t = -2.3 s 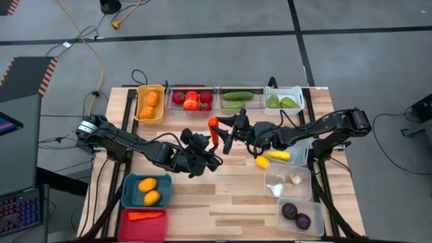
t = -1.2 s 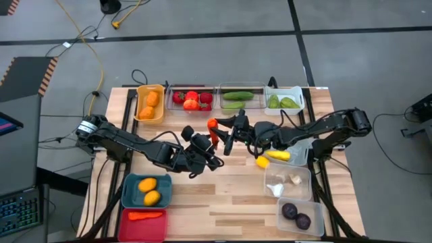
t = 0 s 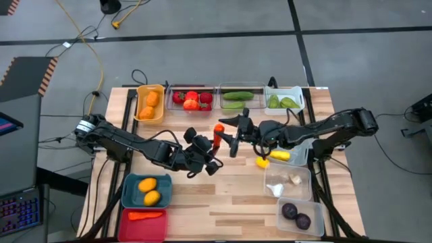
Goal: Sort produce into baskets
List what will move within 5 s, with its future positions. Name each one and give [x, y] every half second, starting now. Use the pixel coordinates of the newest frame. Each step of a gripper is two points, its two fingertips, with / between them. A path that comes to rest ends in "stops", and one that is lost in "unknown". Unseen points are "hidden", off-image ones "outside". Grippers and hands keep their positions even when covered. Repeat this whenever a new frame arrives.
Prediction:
orange carrot: [217, 138] [206, 177] [166, 217] [140, 227] [144, 227] [146, 226] stops
robot's left gripper: [216, 141]/[219, 145] [202, 180]/[202, 184] [162, 219]/[163, 224] [136, 224]/[139, 228] [132, 224]/[136, 230] [142, 215]/[146, 223] [165, 195]/[169, 204] [177, 183]/[179, 192] [187, 174]/[188, 183] stops
robot's right gripper: [214, 130]/[219, 119] [230, 139]/[233, 127] [231, 148]/[234, 136] [232, 154]/[233, 142] [232, 155]/[233, 143] [234, 156]/[235, 144] [235, 157]/[236, 144] [236, 154]/[238, 143] [240, 155]/[242, 144] [240, 159]/[241, 147] [241, 162]/[242, 145]

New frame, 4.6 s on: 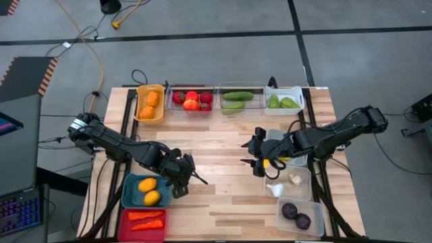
yellow lemon: [263, 162] [263, 162] hidden [263, 162] [263, 161] [264, 162] [256, 160] [226, 157] [200, 165] [174, 173] [166, 176]
robot's left gripper: [187, 173]/[189, 182] [187, 172]/[189, 181] [187, 172]/[189, 181] [189, 171]/[191, 179] [189, 170]/[191, 179] [189, 170]/[191, 179] [189, 171]/[190, 179] [180, 158]/[181, 164] [174, 147]/[174, 153] [161, 138]/[162, 143] [159, 137]/[160, 142]
robot's right gripper: [240, 160]/[241, 147] [241, 164]/[242, 147] [247, 159]/[248, 144] [255, 163]/[257, 150] [261, 167]/[262, 154] [264, 166]/[265, 155] [253, 164]/[255, 156] [224, 166]/[225, 157] [191, 171]/[190, 161] [169, 178]/[168, 168] [156, 185]/[154, 176]

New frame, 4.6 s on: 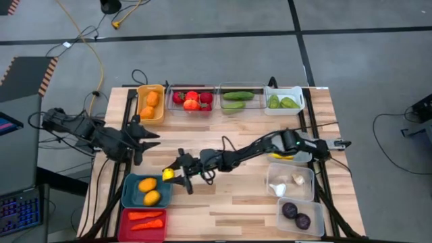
robot's left gripper: [160, 137]/[161, 143] [159, 137]/[159, 142] [158, 137]/[158, 142] [161, 139]/[161, 144] [168, 143]/[168, 148] [169, 139]/[169, 141] [170, 137]/[170, 137] stops
robot's right gripper: [165, 181]/[164, 171] [155, 186]/[154, 176] [155, 182]/[155, 173] [155, 183]/[155, 174] [155, 183]/[155, 174] [155, 183]/[155, 174] [156, 183]/[155, 174] [156, 184]/[156, 175] [156, 180]/[156, 172] [155, 177]/[156, 169] [157, 184]/[156, 174]

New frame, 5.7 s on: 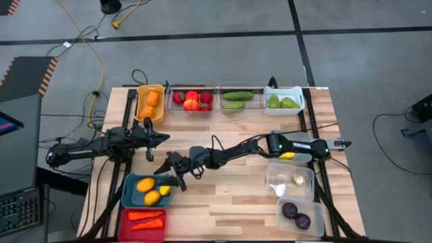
robot's right gripper: [158, 184]/[154, 174] [157, 183]/[155, 174] [159, 179]/[159, 177] [173, 163]/[173, 162] [191, 154]/[191, 153] [226, 142]/[226, 141] [253, 135]/[253, 135] [266, 135]/[266, 135] [273, 131]/[273, 131] [271, 133]/[271, 132] [269, 137]/[269, 136]

